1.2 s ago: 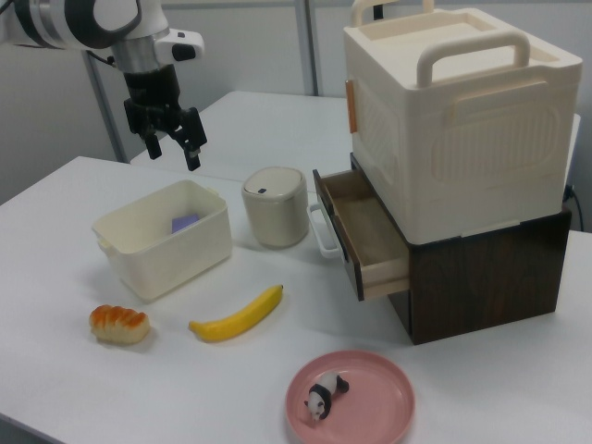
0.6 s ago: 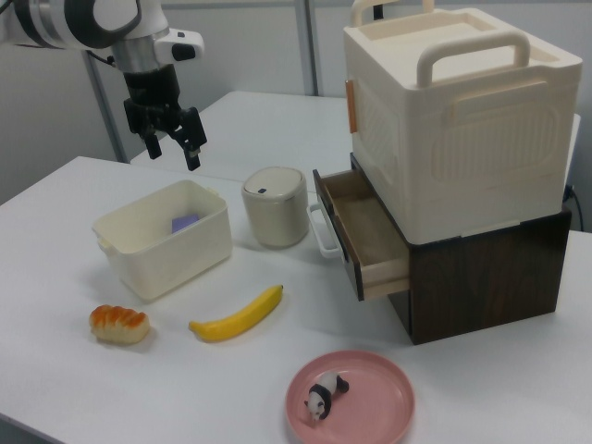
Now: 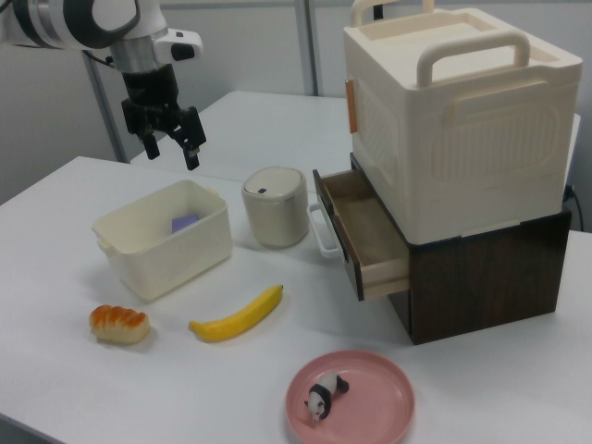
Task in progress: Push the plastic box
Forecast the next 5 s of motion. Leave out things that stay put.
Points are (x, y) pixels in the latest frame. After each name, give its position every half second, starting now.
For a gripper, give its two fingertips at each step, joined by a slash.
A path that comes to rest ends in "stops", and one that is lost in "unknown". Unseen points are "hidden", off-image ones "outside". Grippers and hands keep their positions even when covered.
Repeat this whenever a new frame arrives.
cream plastic box: (164, 239) (164, 239) (164, 239) (164, 239) (164, 239) (164, 239) (164, 239) (159, 234) (153, 229) (148, 224) (144, 220)
purple block: (186, 228) (186, 228) (186, 228) (186, 228) (186, 228) (186, 228) (186, 228) (181, 223) (175, 218) (170, 213) (167, 210)
black robot gripper: (154, 157)/(192, 168) (154, 183)/(201, 181) (155, 206)/(209, 193) (160, 220)/(211, 206) (165, 234)/(213, 219) (170, 246)/(215, 230) (173, 248)/(215, 230) (168, 242)/(209, 223) (163, 235)/(202, 215) (158, 229)/(196, 207) (157, 219)/(194, 196)

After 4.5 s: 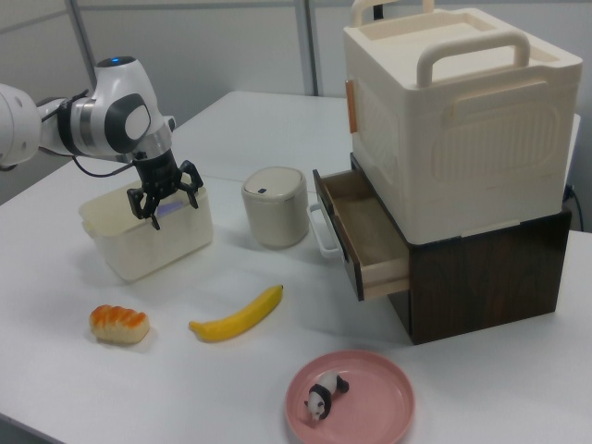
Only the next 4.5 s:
black robot gripper: (158, 229)/(196, 208) (157, 220)/(194, 197) (159, 209)/(198, 186) (178, 196)/(223, 176) (197, 184)/(249, 166) (190, 173)/(241, 164) (163, 164)/(208, 169) (161, 159)/(202, 170) stops

